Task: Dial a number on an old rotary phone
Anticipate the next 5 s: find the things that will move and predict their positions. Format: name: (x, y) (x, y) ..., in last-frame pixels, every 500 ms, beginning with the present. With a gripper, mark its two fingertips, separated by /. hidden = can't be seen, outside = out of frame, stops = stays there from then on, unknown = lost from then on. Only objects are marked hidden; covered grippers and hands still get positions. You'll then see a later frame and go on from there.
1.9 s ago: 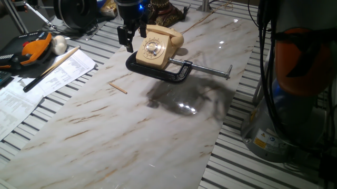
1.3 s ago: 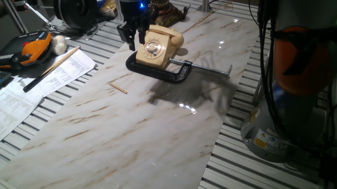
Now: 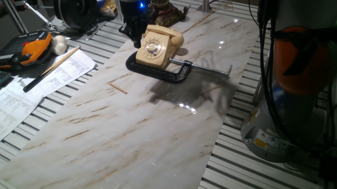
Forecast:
gripper: (137, 46)/(137, 46) (137, 46)/(137, 46) (137, 46)/(137, 46) (137, 46)/(137, 46) (137, 46)/(137, 46) (137, 46)/(137, 46) (137, 46)/(137, 46) (137, 46)/(137, 46) (136, 48)/(136, 48) (133, 51)/(133, 51) (131, 50)/(131, 50)

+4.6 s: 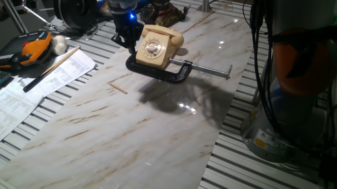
gripper: (132, 52)/(132, 52) (131, 49)/(131, 49) (130, 49)/(130, 49) (130, 50)/(130, 50) (130, 50)/(130, 50) (129, 50)/(131, 49) (127, 51)/(132, 49) (121, 60)/(127, 57) (117, 71)/(122, 68) (115, 82)/(121, 79) (116, 88)/(121, 84)

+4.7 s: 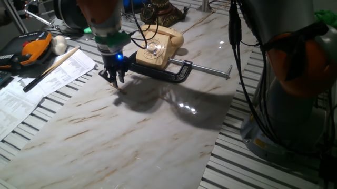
gripper: (115, 85)/(121, 81) (117, 89)/(122, 86) (118, 92)/(124, 88) (120, 92)/(125, 89) (121, 94)/(126, 90) (121, 94)/(126, 91) (121, 94)/(126, 91) (122, 95)/(127, 91) (123, 94)/(126, 92) (123, 96)/(125, 94) (122, 91)/(123, 89)

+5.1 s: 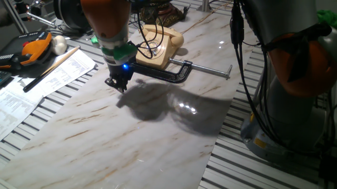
small wooden stick: (116, 85) (118, 74) (121, 64) (124, 55) (124, 52) (124, 51) (124, 51) (124, 51) (125, 45) (128, 37) (135, 33)
gripper: (122, 90)/(123, 89) (120, 82)/(122, 81) (122, 73)/(124, 72) (124, 64)/(127, 64) (125, 60)/(128, 60) (125, 60)/(127, 60) (124, 60)/(127, 61) (125, 61)/(127, 61) (124, 60)/(127, 60) (127, 49)/(130, 49) (134, 40)/(137, 40)

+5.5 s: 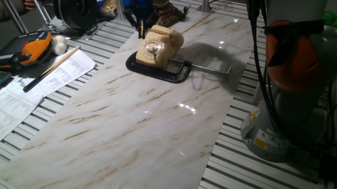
small wooden stick: (142, 28) (145, 30) (147, 32) (148, 33) (149, 34) (149, 34) (149, 34) (150, 33) (147, 33) (145, 32) (145, 31)
gripper: (141, 37)/(143, 37) (144, 38)/(146, 38) (145, 39)/(147, 39) (146, 41)/(148, 42) (146, 42)/(148, 42) (146, 42)/(148, 42) (147, 41)/(148, 41) (147, 41)/(149, 41) (144, 41)/(146, 41) (142, 38)/(144, 39) (142, 37)/(144, 37)

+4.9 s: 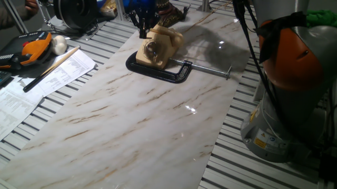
small wooden stick: (144, 31) (146, 31) (146, 31) (146, 32) (147, 32) (151, 34) (154, 35) (151, 34) (148, 33) stops
gripper: (142, 38)/(143, 38) (144, 37)/(146, 38) (144, 37)/(146, 37) (144, 37)/(146, 38) (145, 38)/(147, 39) (148, 39)/(150, 39) (150, 43)/(152, 43) (149, 42)/(151, 42) (145, 40)/(147, 40) stops

